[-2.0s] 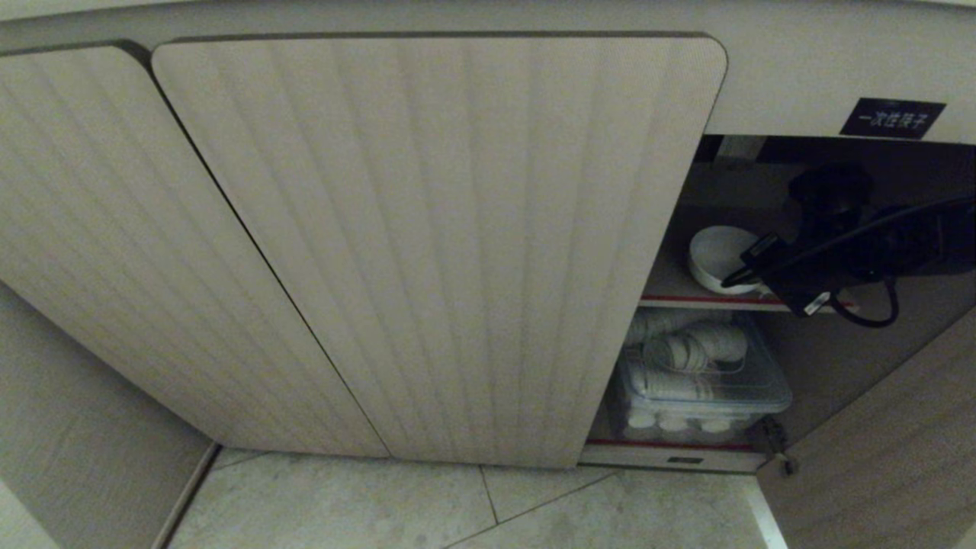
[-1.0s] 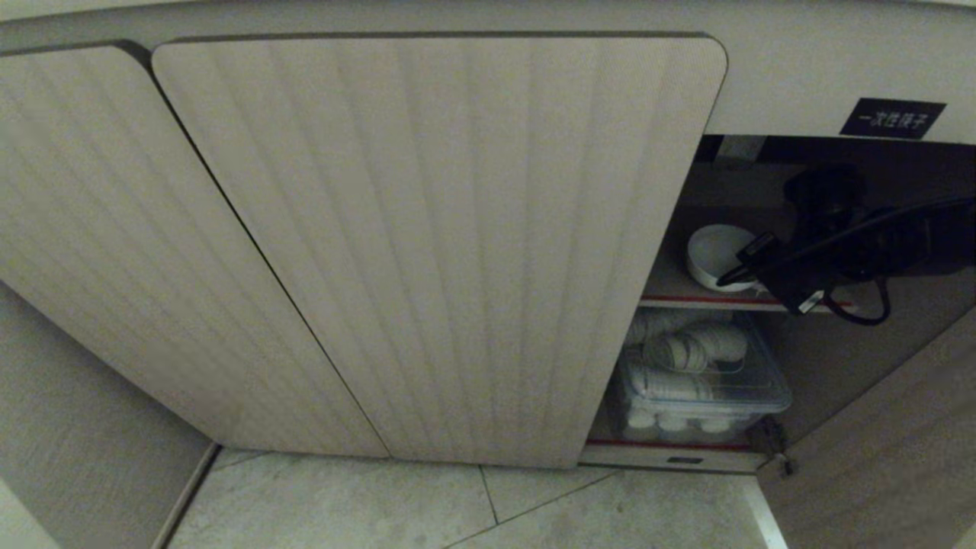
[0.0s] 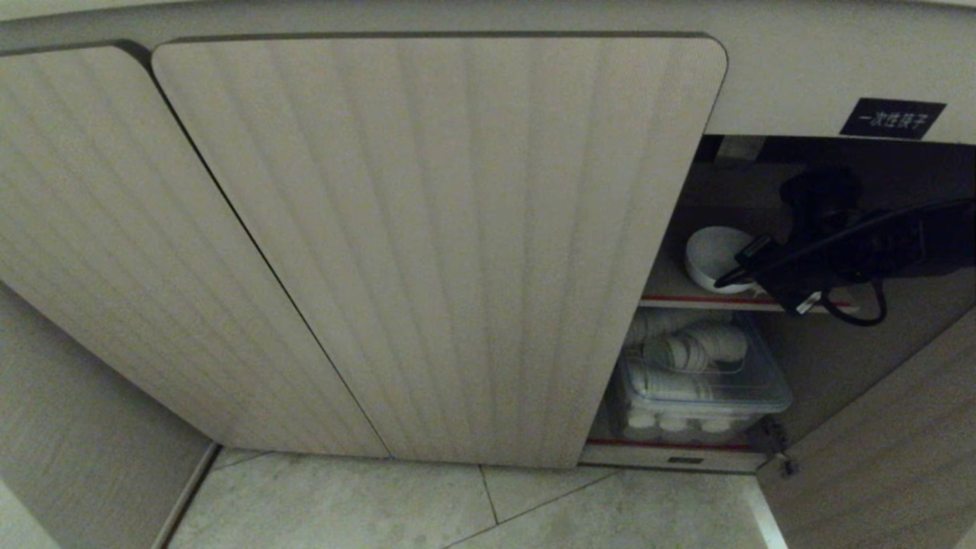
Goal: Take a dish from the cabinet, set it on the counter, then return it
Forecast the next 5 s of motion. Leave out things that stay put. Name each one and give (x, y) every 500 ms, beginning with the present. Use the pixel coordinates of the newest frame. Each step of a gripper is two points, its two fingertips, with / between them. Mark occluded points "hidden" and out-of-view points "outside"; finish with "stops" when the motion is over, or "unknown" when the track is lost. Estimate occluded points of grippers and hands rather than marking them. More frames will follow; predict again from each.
robot's right gripper: (746, 279)/(751, 284) (746, 280)/(751, 285) (740, 274)/(756, 289) (734, 262)/(769, 297) (730, 259)/(774, 302) (730, 250)/(782, 289) (729, 231)/(786, 263) (736, 215)/(794, 236) (765, 230)/(777, 234) (777, 248)/(779, 249) (799, 267)/(802, 268)

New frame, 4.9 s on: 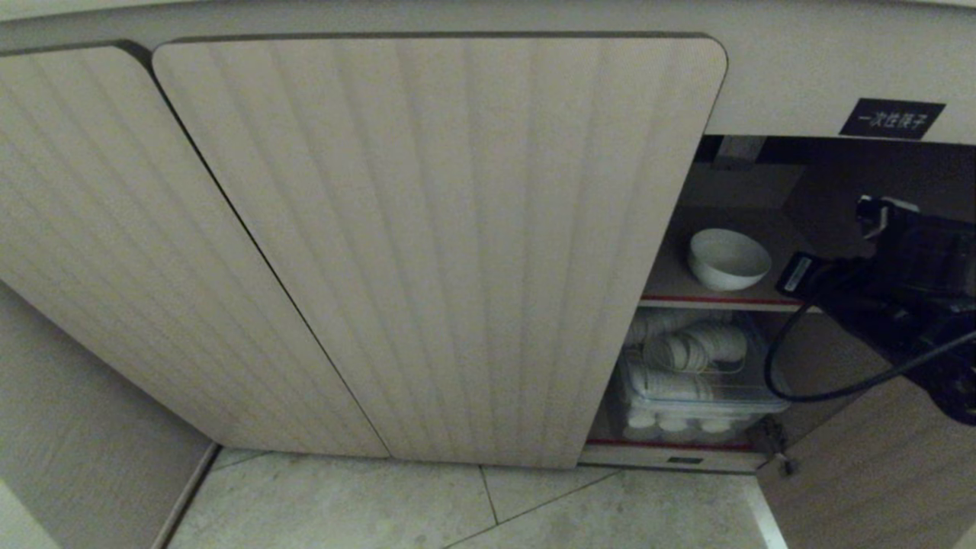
robot's right gripper: (795, 263)/(798, 264) (827, 284)/(830, 285) (857, 327)/(861, 328) (875, 406)/(879, 407) (919, 495)/(922, 495) outside outside outside stops

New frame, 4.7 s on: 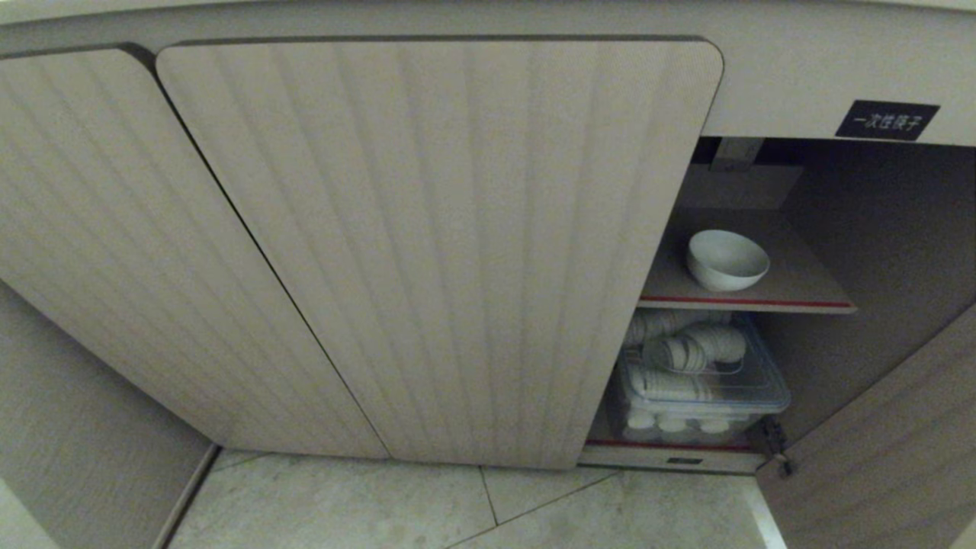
white bowl: (727, 261) (727, 261) (727, 261) (727, 261) (726, 257) (719, 244) (703, 223) (687, 201) (680, 191) stops
beige ribbed cabinet door: (907, 457) (907, 457) (907, 457) (907, 457) (906, 452) (904, 434) (899, 400) (894, 367) (892, 351) stops

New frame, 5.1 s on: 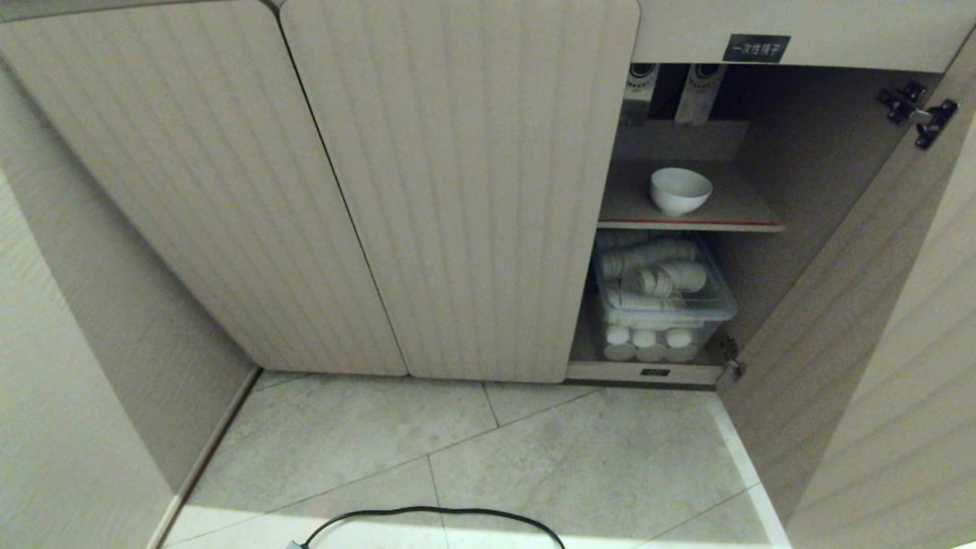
white bowl: (680, 191) (641, 191) (601, 192) (586, 192) stops
beige ribbed cabinet door: (892, 351) (873, 337) (854, 323) (846, 317) stops

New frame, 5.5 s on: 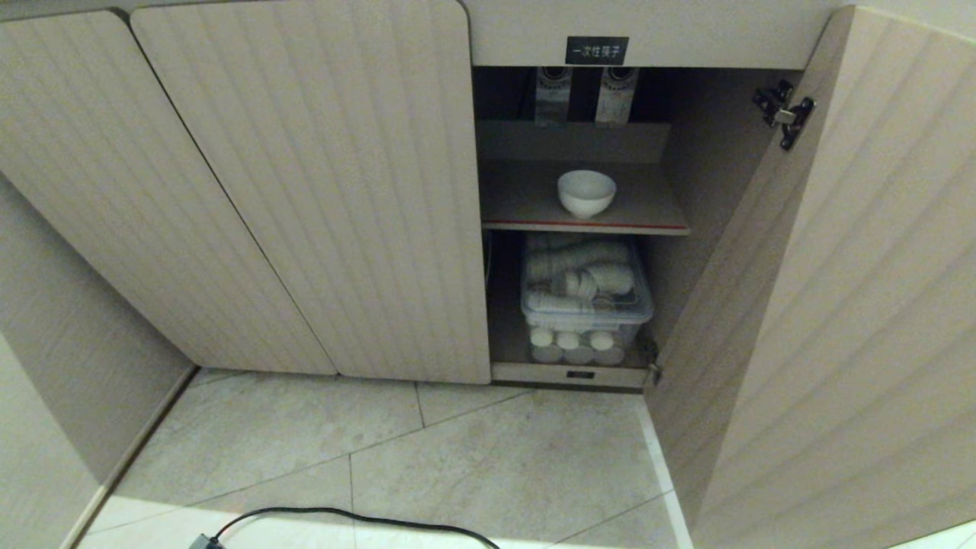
robot's right gripper: outside outside outside outside outside outside outside outside outside (973, 350)/(974, 351) (944, 355)/(945, 356)

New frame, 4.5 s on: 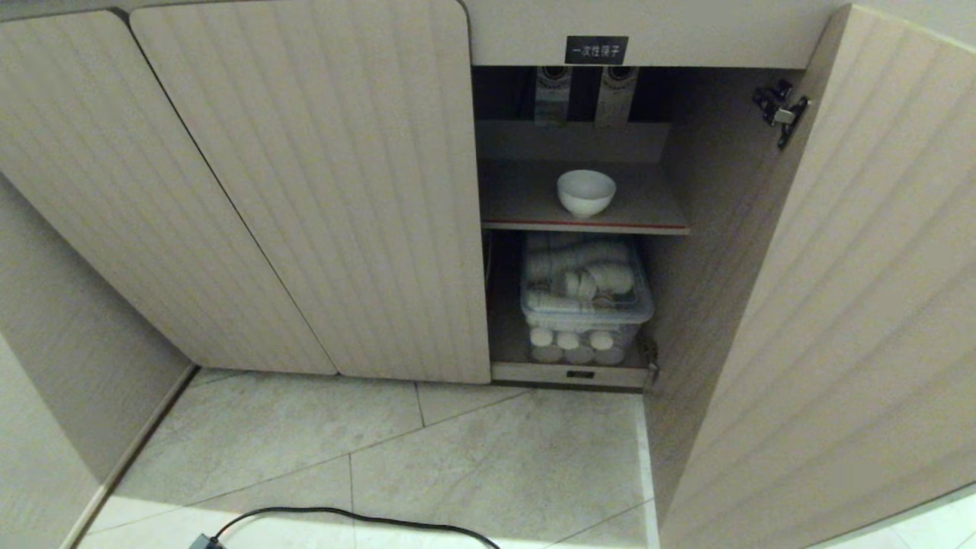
beige ribbed cabinet door: (836, 314) (832, 312) (826, 307) (818, 297) (809, 287) (786, 274) (744, 268) (700, 257) (663, 232) (645, 212) (638, 193)
robot's right gripper: (974, 349)/(974, 350) (946, 355)/(947, 356) (913, 342)/(915, 343) (874, 314)/(876, 315) (830, 278)/(832, 279) (801, 257)/(803, 257) (773, 232)/(775, 232) (743, 217)/(745, 217) (710, 195)/(712, 196) (679, 184)/(681, 184) (644, 172)/(647, 172)

